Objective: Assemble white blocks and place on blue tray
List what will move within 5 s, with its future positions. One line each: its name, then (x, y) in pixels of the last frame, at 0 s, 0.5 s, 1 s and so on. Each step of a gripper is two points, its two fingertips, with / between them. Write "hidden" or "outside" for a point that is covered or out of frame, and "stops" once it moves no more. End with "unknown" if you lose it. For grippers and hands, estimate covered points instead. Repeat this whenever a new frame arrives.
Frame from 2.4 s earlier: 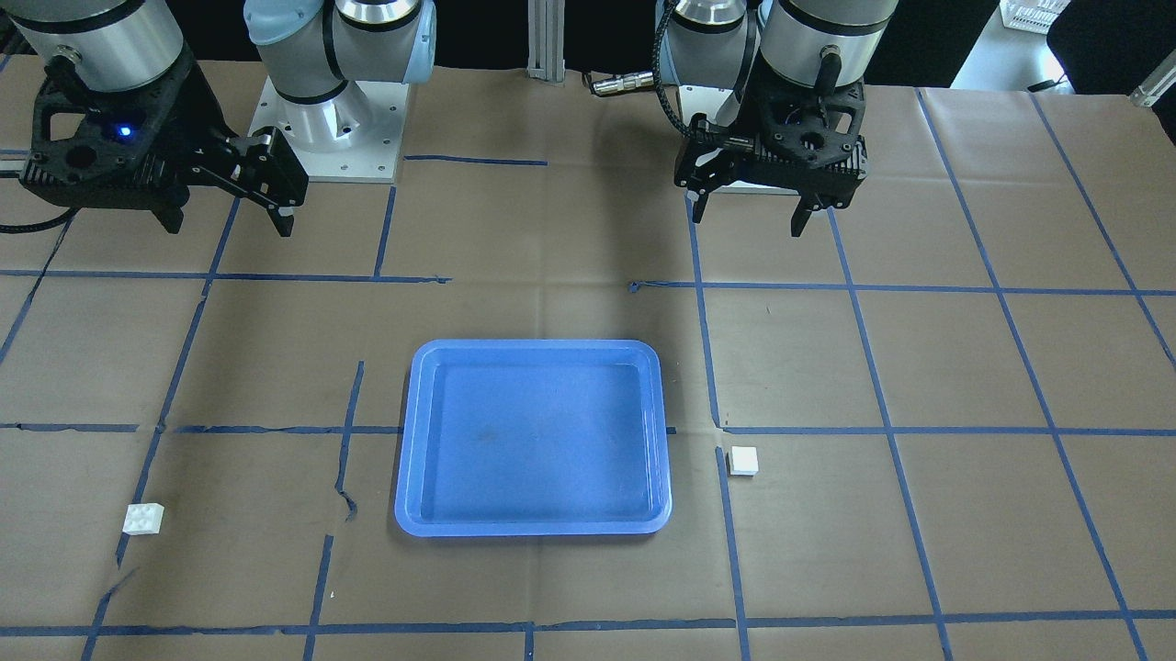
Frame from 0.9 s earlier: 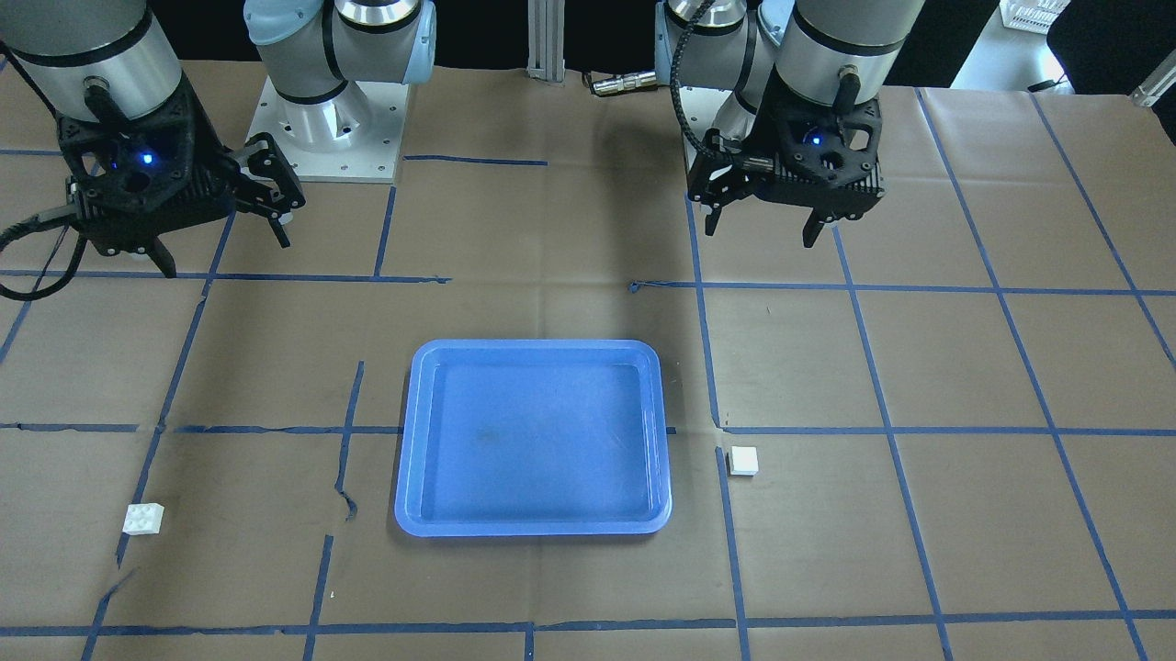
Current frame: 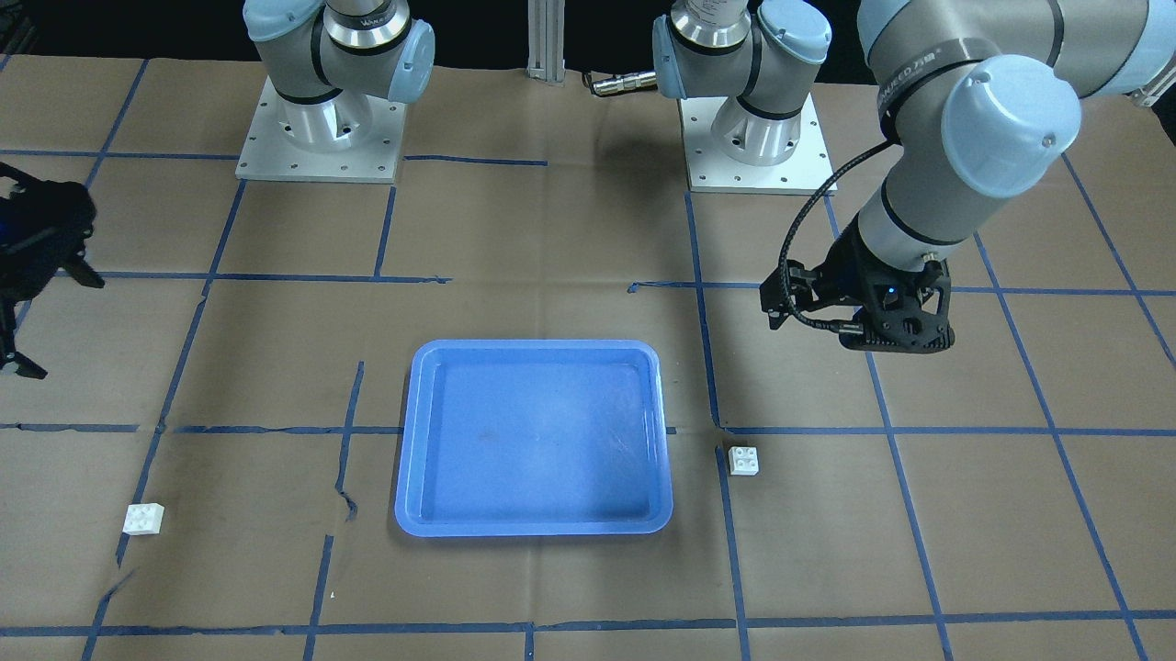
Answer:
white block: (742, 461) (742, 461) (742, 461) (742, 461) (745, 462) (749, 463) (714, 451) (636, 428) (580, 414) (564, 417) hidden
white block: (143, 520) (143, 520) (143, 520) (143, 520) (143, 520) (143, 520) (143, 517) (143, 512) (139, 500) (129, 477) (171, 416)
robot's left gripper: (851, 323)/(774, 320) (829, 407)/(758, 403) (803, 451)/(735, 446) (784, 456)/(724, 450) (774, 461)/(723, 455) (762, 463)/(737, 460) (743, 462)/(718, 455) (635, 437)/(618, 418) (579, 420)/(576, 396) (563, 422)/(564, 399) (558, 433)/(559, 410)
robot's right gripper: (101, 289)/(44, 370) (23, 351)/outside (67, 418)/(32, 498) (114, 463)/(87, 536) (136, 472)/(114, 543) (143, 471)/(122, 541) (149, 478)/(131, 538) (149, 495)/(141, 524) (133, 496)/(125, 523) (121, 470)/(111, 498) (163, 404)/(155, 431)

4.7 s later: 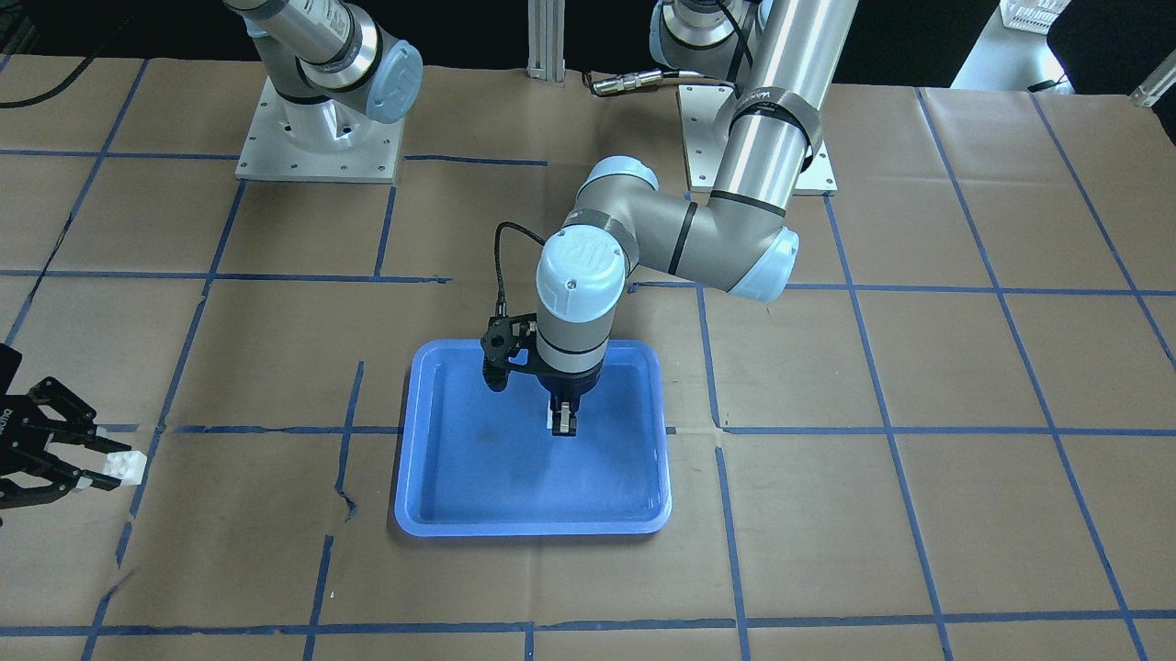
white block: (125, 468) (197, 385) (248, 365) (310, 378) (375, 394) (447, 408) (511, 421) (513, 422) (522, 419) stops
robot's left gripper: (560, 427)/(562, 404) (556, 435)/(557, 408) (553, 431)/(555, 374) (612, 393)/(599, 326) (723, 319)/(675, 256) (772, 288)/(689, 255) (794, 288)/(701, 274) (805, 272)/(712, 260) stops
robot's right gripper: (128, 453)/(119, 481) (196, 376)/(188, 402) (254, 355)/(246, 379) (295, 366)/(287, 391) (389, 382)/(382, 406) (489, 399)/(484, 423) (512, 410)/(508, 434) (515, 412)/(512, 434) (527, 406)/(525, 428) stops

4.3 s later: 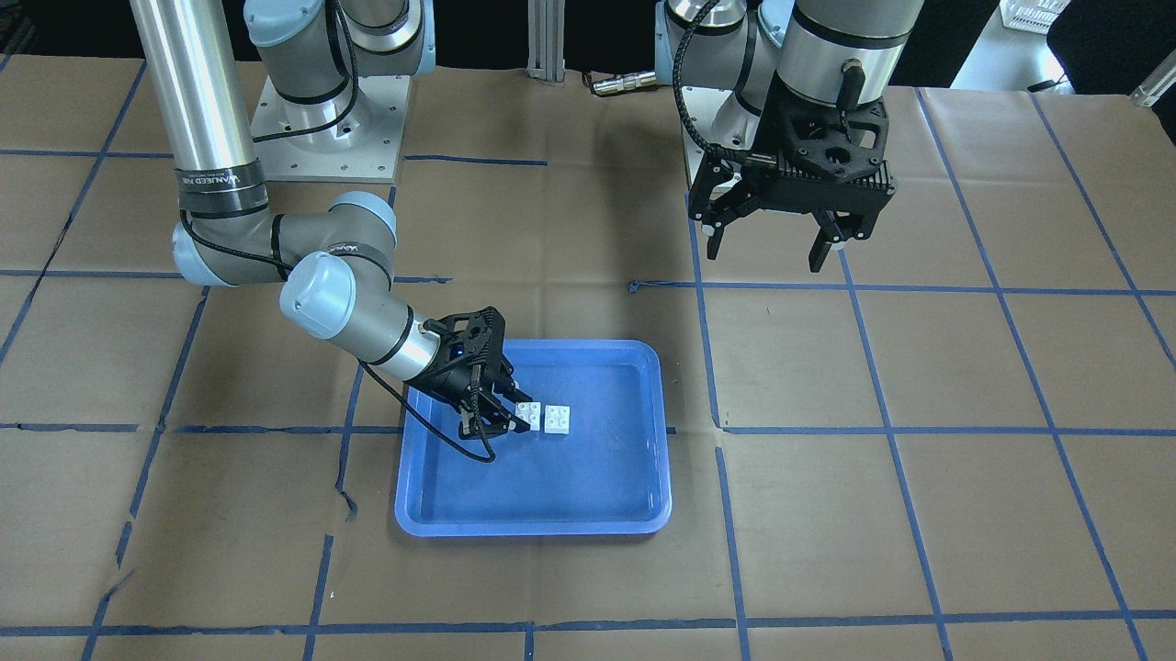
robot's right gripper: (529, 405)/(527, 427) (531, 404)/(528, 426) (534, 403)/(532, 425) (534, 403)/(532, 425) (534, 406)/(532, 428) (534, 407)/(532, 429) (534, 407)/(532, 429) (534, 406)/(532, 429) (534, 389)/(527, 443) (526, 400)/(507, 463) (469, 384)/(422, 446)

